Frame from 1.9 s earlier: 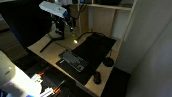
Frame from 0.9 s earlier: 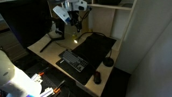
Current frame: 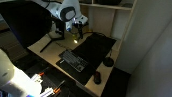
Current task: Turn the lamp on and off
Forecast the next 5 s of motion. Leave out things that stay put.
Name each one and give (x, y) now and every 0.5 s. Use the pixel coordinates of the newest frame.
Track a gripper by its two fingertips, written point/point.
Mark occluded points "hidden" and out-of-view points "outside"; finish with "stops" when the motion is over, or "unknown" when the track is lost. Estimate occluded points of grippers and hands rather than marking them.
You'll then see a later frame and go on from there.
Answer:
gripper: (83, 38)/(81, 33) (89, 45)/(90, 39) (90, 46)/(93, 41) (91, 46)/(95, 42) (92, 48)/(96, 44) (94, 48)/(98, 44) (94, 48)/(98, 44) (94, 48)/(98, 44) (95, 47)/(98, 45) (95, 47)/(97, 45) (96, 47)/(97, 46)

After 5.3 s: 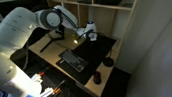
gripper: (96, 47)/(97, 45) (95, 48)/(99, 45) (96, 48)/(98, 46) (96, 47)/(97, 46) (96, 48)/(99, 45) (94, 46)/(98, 42) (92, 42)/(97, 38) (92, 43)/(96, 39) (93, 47)/(97, 43) (93, 48)/(98, 44) (94, 49)/(99, 45)

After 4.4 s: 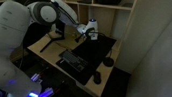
gripper: (93, 48)/(98, 44) (94, 49)/(99, 45) (94, 49)/(99, 46) (95, 48)/(99, 45) (95, 48)/(100, 45) (96, 48)/(99, 45) (96, 49)/(100, 46) (96, 48)/(100, 46) (98, 48)/(99, 47) (97, 48)/(99, 47) (96, 49)/(101, 46)

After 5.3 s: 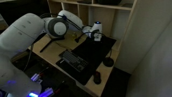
gripper: (96, 49)/(101, 46) (97, 48)/(100, 46) (98, 47)/(99, 46) (97, 47)/(100, 46) (97, 48)/(101, 45) (96, 48)/(101, 44) (98, 47)/(101, 44) (99, 46)/(100, 46) (99, 47)/(101, 45) (97, 48)/(102, 45) (97, 48)/(102, 45)

